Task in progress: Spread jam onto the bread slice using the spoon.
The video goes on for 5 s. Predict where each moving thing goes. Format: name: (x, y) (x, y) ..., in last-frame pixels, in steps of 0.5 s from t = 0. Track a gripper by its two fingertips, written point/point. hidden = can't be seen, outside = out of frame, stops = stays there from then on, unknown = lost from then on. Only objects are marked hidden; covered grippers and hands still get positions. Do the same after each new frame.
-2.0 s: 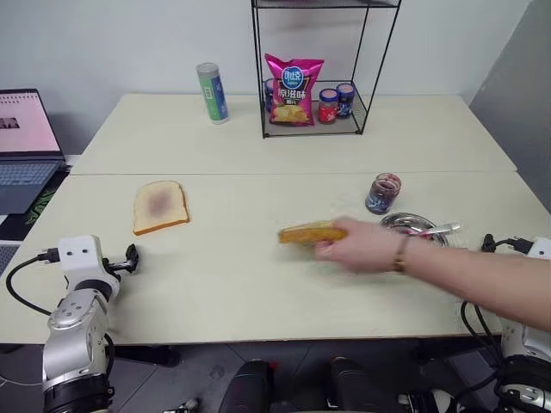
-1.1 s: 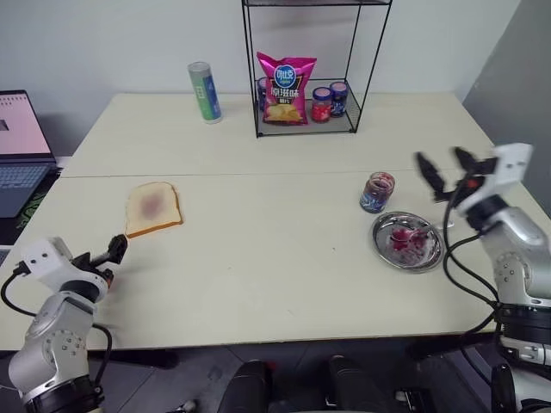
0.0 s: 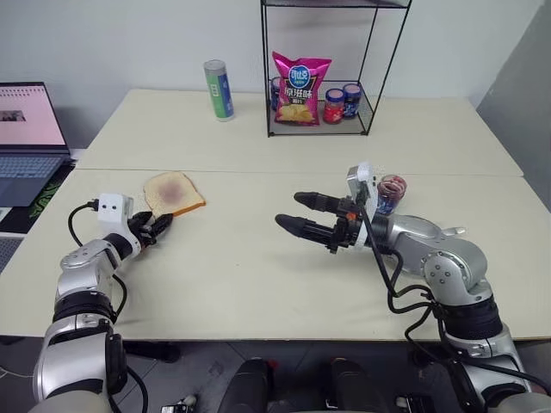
bread slice with purple stain: (172, 194) (206, 207) (292, 238) (304, 237) (297, 244) stops
metal spoon: (432, 236) (432, 236) hidden (424, 232) hidden (422, 232) (421, 231) (419, 231) (419, 231) (420, 230) (420, 222)
left gripper: (171, 214)/(152, 213) (197, 222)/(188, 219) (270, 241)/(264, 235) (288, 253)/(283, 246) (273, 274)/(265, 251) (289, 272)/(279, 242) (317, 264)/(306, 228) (346, 256)/(333, 215) (344, 254)/(330, 214) (337, 255)/(323, 215) (338, 251)/(324, 212)
right gripper: (275, 219)/(294, 196) (286, 208)/(306, 188) (307, 194)/(329, 176) (315, 194)/(337, 176) (331, 194)/(354, 179) (373, 200)/(388, 187) (409, 210)/(415, 197) (445, 220)/(443, 207) (438, 219)/(432, 203) (437, 219)/(435, 207) (442, 209)/(438, 196)

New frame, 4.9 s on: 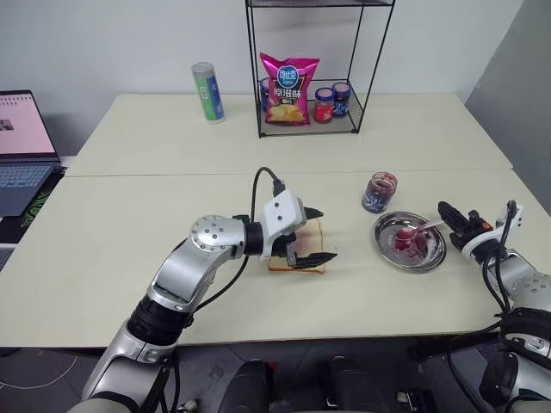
metal spoon: (422, 228) (415, 200) (408, 172) (401, 159) (394, 171) (388, 181) (391, 177) (393, 173) (384, 162) (371, 148) (343, 143)
left gripper: (337, 254)/(324, 214) (342, 239)/(326, 201) (347, 225)/(329, 187) (348, 216)/(329, 178) (347, 214)/(327, 176) (346, 213)/(325, 176) (346, 213)/(324, 177) (345, 213)/(324, 177) (335, 211)/(313, 176) (322, 208)/(300, 174) (297, 219)/(275, 185)
right gripper: (443, 215)/(440, 203) (434, 182)/(431, 170) (426, 150)/(423, 136) (412, 135)/(409, 122) (393, 150)/(390, 141) (388, 162)/(385, 154) (398, 157)/(396, 148) (409, 152)/(408, 141) (403, 140)/(401, 127) (395, 124)/(393, 108) (367, 113)/(362, 96)

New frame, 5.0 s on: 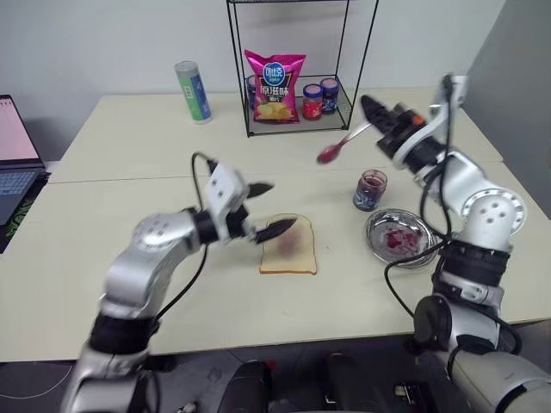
metal spoon: (343, 143) (315, 177) (288, 212) (285, 225) (300, 215) (302, 217) (309, 205) (311, 206) (312, 211) (313, 216) (295, 228)
left gripper: (297, 219)/(275, 185) (280, 243)/(257, 210) (263, 268)/(239, 235) (267, 264)/(242, 231) (266, 263)/(242, 229) (265, 260)/(242, 227) stops
right gripper: (367, 113)/(362, 96) (316, 153)/(316, 141) (264, 193)/(269, 185) (263, 206)/(268, 199) (283, 195)/(288, 188) (288, 196)/(293, 190) (297, 181)/(303, 174) (307, 180)/(310, 174) (316, 185)/(316, 178) (325, 190)/(322, 182) (306, 202)/(304, 193)

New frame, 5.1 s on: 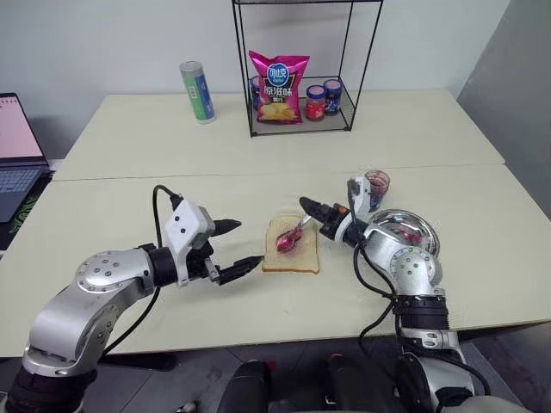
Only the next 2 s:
metal spoon: (293, 233) (303, 231) (334, 205) (386, 185) (429, 224)
left gripper: (264, 256)/(242, 223) (262, 257)/(240, 223) (270, 250)/(252, 215) (300, 247)/(288, 207) (345, 261)/(337, 218)
right gripper: (303, 207)/(300, 199) (316, 205)/(313, 197) (352, 175)/(349, 163) (412, 157)/(409, 141) (456, 206)/(456, 193)

